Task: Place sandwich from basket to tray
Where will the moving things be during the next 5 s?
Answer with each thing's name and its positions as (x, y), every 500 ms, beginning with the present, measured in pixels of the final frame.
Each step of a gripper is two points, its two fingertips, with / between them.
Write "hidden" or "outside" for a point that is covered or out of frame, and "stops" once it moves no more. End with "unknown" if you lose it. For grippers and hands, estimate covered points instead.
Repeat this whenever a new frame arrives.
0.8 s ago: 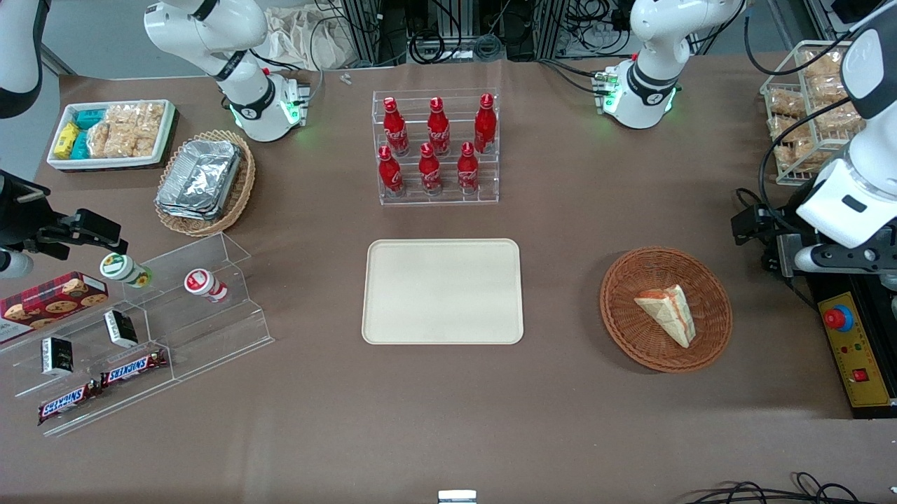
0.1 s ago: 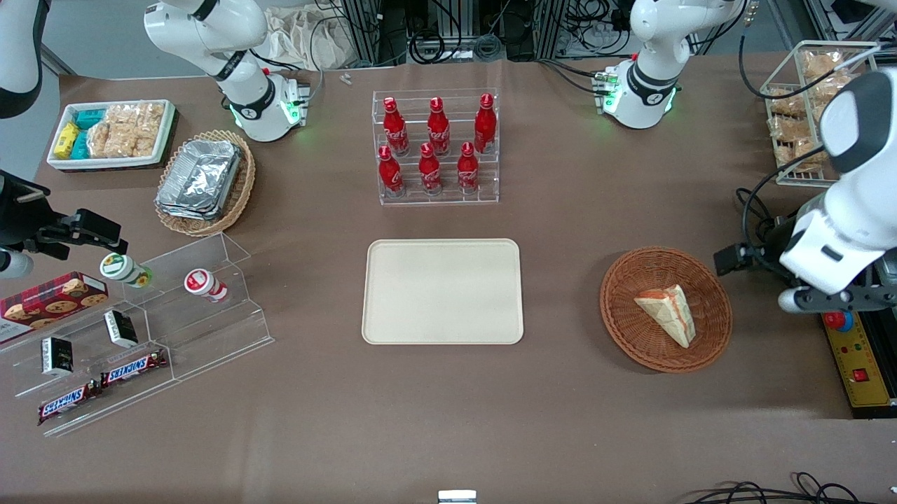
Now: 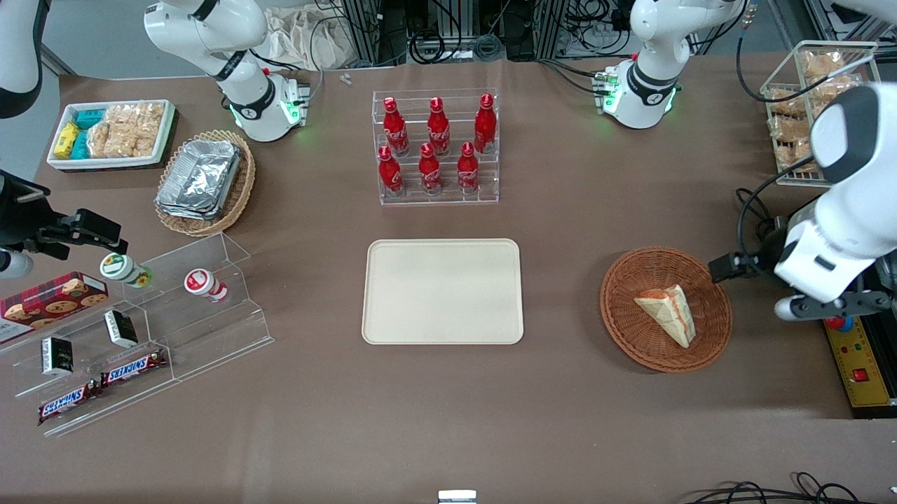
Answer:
wrapped triangular sandwich: (670, 311) (670, 311) (670, 311) (670, 311) (670, 311) (670, 313) (671, 317) (686, 311) (704, 301) hidden hidden
gripper: (714, 286)/(765, 281) (678, 308)/(717, 294) (673, 309)/(706, 291) (667, 312)/(698, 295) (665, 309)/(695, 291) (659, 316)/(685, 295) (662, 317)/(673, 307) (681, 321)/(687, 314) (695, 290)/(703, 283) (573, 292)/(582, 288) (505, 282)/(513, 281)

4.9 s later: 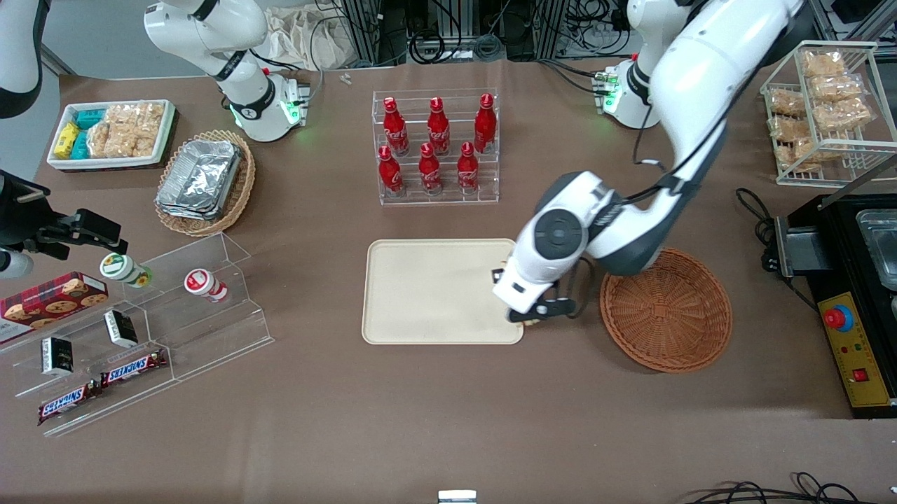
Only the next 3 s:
gripper: (514, 284)/(523, 283) (493, 286)/(501, 285) (492, 286)/(508, 285) (484, 299)/(522, 292) (558, 312)/(600, 293) (637, 278)/(685, 263) (686, 240)/(739, 235)

